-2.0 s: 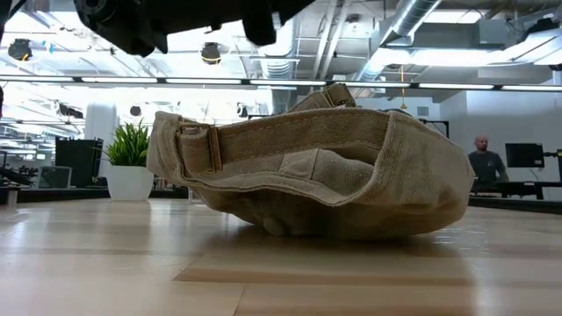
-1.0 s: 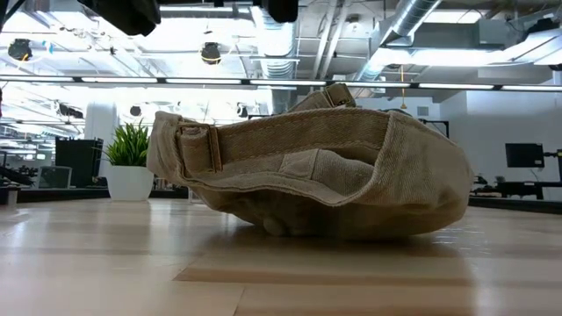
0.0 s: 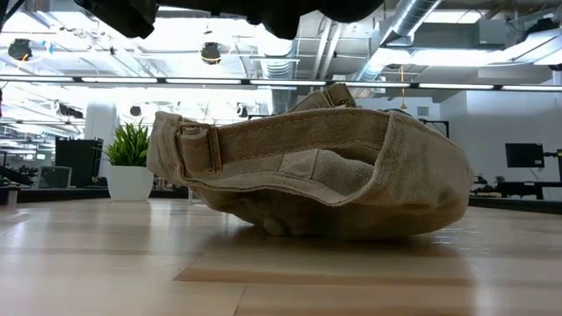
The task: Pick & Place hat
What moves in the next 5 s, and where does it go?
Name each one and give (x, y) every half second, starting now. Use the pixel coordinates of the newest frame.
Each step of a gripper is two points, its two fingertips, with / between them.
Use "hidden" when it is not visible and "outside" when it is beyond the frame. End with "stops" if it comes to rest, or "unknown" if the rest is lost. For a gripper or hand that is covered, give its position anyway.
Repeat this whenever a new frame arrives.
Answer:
dark green baseball cap: (344, 0) (342, 0) (341, 2) (339, 7) (337, 15) (336, 25) (334, 35) stops
robot's left gripper: (318, 1)/(318, 1) (314, 9)/(314, 9) (304, 23)/(305, 23) (300, 32)/(300, 33) (292, 38)/(293, 39) (271, 55)/(271, 56) stops
robot's right gripper: outside outside outside outside outside outside outside/(403, 5) outside (404, 6)/(416, 20) outside/(426, 14) outside

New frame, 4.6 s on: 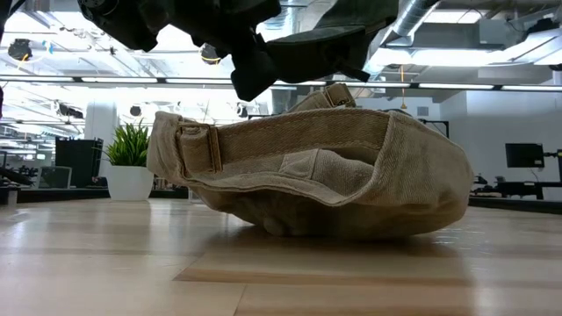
robot's left gripper: (270, 55)/(271, 56) (270, 55)/(271, 56) (271, 55)/(271, 56) (274, 53)/(275, 54) (274, 52)/(274, 53) (274, 52)/(275, 53) (274, 52)/(275, 53) (276, 51)/(276, 52) (276, 51)/(276, 52) (274, 45)/(275, 46) (271, 38)/(272, 39)
robot's right gripper: outside/(424, 7) outside outside outside outside outside/(404, 11) outside/(396, 7) outside/(395, 9) outside/(385, 5) (366, 7)/(385, 24) (363, 1)/(382, 18)

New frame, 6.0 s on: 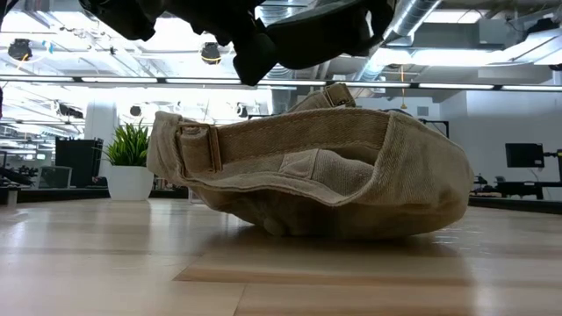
robot's right gripper: outside outside outside outside outside outside outside outside/(350, 1) outside stops

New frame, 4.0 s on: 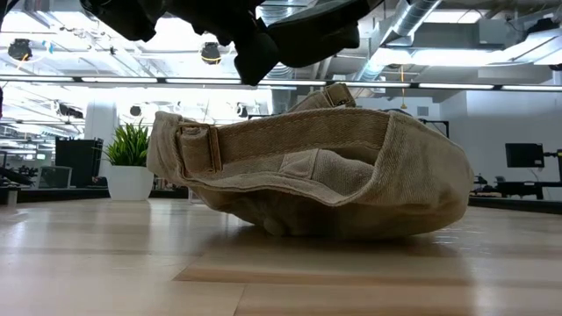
dark green baseball cap: (331, 17) (332, 17) (332, 17) (333, 19) (333, 21) (332, 23) (332, 24) (332, 24) (336, 20) (382, 14) (392, 8)
robot's left gripper: (274, 42)/(274, 42) (274, 41)/(274, 42) (273, 41)/(274, 43) (273, 40)/(275, 43) (268, 42)/(270, 46) (269, 46)/(271, 49) (269, 46)/(271, 49) (269, 46)/(271, 49) (270, 40)/(272, 43) (265, 29)/(268, 32) (234, 7)/(237, 9)
robot's right gripper: outside outside outside outside outside/(353, 4) outside/(353, 2) outside/(353, 2) outside outside outside outside

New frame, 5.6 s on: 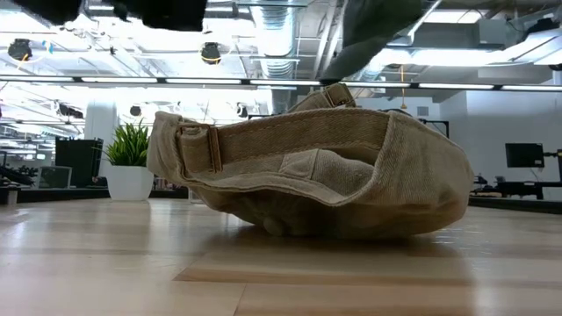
dark green baseball cap: (375, 22) (360, 57) (344, 92) (353, 97) (362, 102) (367, 106) (365, 109) (363, 110) (358, 114) hidden hidden
robot's left gripper: (199, 26)/(202, 27) (223, 16)/(223, 16) (226, 21)/(226, 21) stops
robot's right gripper: outside (328, 39)/(328, 39) (315, 73)/(315, 73) (324, 79)/(324, 79) (334, 87)/(334, 87) (337, 92)/(337, 92) (338, 94)/(338, 94) (337, 94)/(337, 94) (338, 98)/(338, 98) (334, 113)/(334, 113) (321, 131)/(321, 131)

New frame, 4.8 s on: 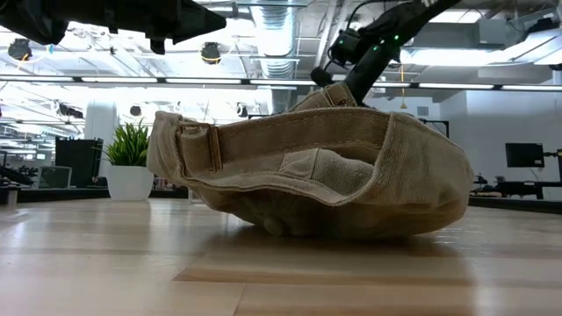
robot's right gripper: (323, 127)/(323, 127) (322, 129)/(322, 129) (322, 129)/(322, 129) (320, 127)/(321, 128) (325, 129)/(326, 130) (325, 130)/(327, 131) (322, 127)/(331, 134) (320, 105)/(336, 120) (340, 57)/(352, 75) (341, 31)/(347, 53) (390, 21)/(377, 44)

